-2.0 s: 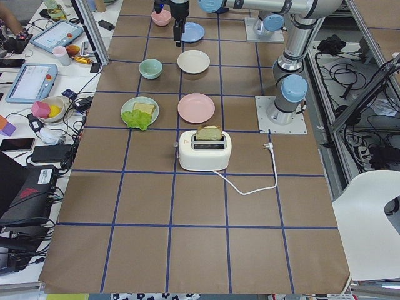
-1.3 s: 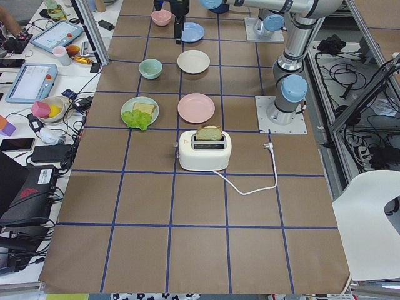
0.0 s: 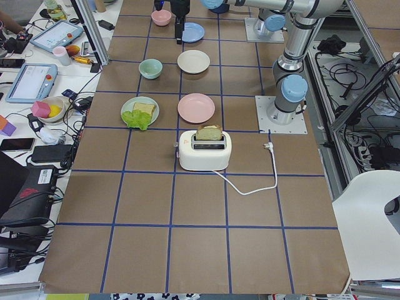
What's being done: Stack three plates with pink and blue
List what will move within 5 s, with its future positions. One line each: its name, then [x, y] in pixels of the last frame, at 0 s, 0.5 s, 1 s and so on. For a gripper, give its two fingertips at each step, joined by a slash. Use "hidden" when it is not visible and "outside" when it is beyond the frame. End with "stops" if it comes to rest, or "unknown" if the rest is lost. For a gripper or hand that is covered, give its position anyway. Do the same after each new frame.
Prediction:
pink plate: [196, 108] [196, 108] [196, 108] [196, 108] [196, 108] [196, 108] [196, 108] [196, 108] [196, 108] [192, 95] [189, 80]
robot's left gripper: [180, 45]/[182, 32] [181, 45]/[183, 32] [181, 45]/[183, 32] [182, 45]/[184, 32] [185, 57]/[187, 44] [195, 81]/[197, 69] [198, 97]/[200, 85] [200, 99]/[200, 94] [199, 96]/[199, 95] [193, 83]/[194, 83] [191, 66]/[191, 65]

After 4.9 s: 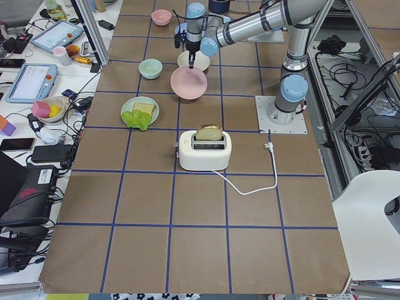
pink plate: [189, 82] [189, 70] [190, 60] [192, 57] [193, 56] [193, 58] stops
robot's left gripper: [191, 69]/[191, 68] [190, 54]/[190, 53] [192, 46]/[192, 46] [196, 42]/[196, 41] [197, 44]/[197, 44] [192, 43]/[193, 37] [183, 42]/[184, 31] [182, 47]/[182, 35] [182, 45]/[181, 31] [183, 45]/[183, 31] [185, 45]/[184, 32]
robot's right gripper: outside outside outside outside [195, 6]/outside [193, 12]/[193, 4] [187, 18]/[187, 11] [185, 24]/[186, 17] [187, 28]/[187, 20] stops

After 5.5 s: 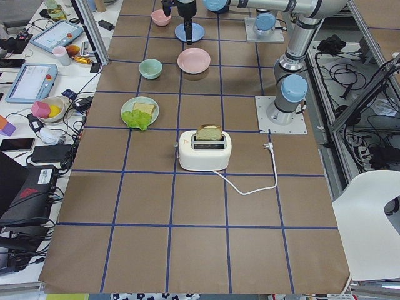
blue plate: [190, 32] [190, 32] [189, 32] [188, 32] [186, 32] [185, 30] [184, 27] [183, 29] [184, 36] [185, 42] [187, 48]
robot's right gripper: [188, 26]/[188, 21] [188, 27]/[188, 22] [188, 27]/[188, 24] [188, 26]/[188, 25] [187, 24]/[187, 24] [186, 22]/[186, 22] [185, 19]/[185, 19] [182, 19]/[183, 19] [183, 26]/[184, 26] [187, 33]/[187, 33] [191, 39]/[191, 38]

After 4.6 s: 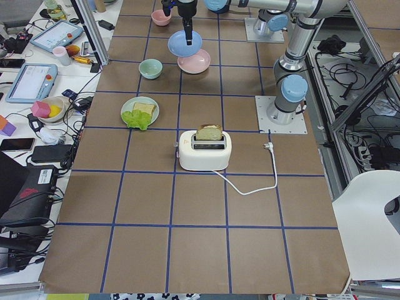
blue plate: [185, 44] [188, 49] [191, 53] [192, 55] [194, 57] [194, 58] stops
robot's right gripper: [188, 34]/[188, 34] [192, 40]/[192, 40] [194, 44]/[194, 44] [196, 47]/[196, 47] [197, 48]/[197, 48] [197, 49]/[197, 49] [197, 49]/[197, 49] [194, 48]/[195, 44] [188, 39]/[190, 35] [183, 26]/[184, 21] [181, 12]/[182, 7]

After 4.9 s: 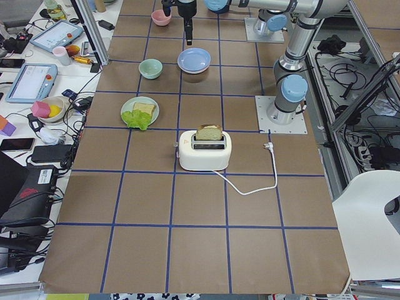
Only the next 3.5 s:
robot's right gripper: [181, 14]/[182, 9] [185, 2]/outside outside outside stops

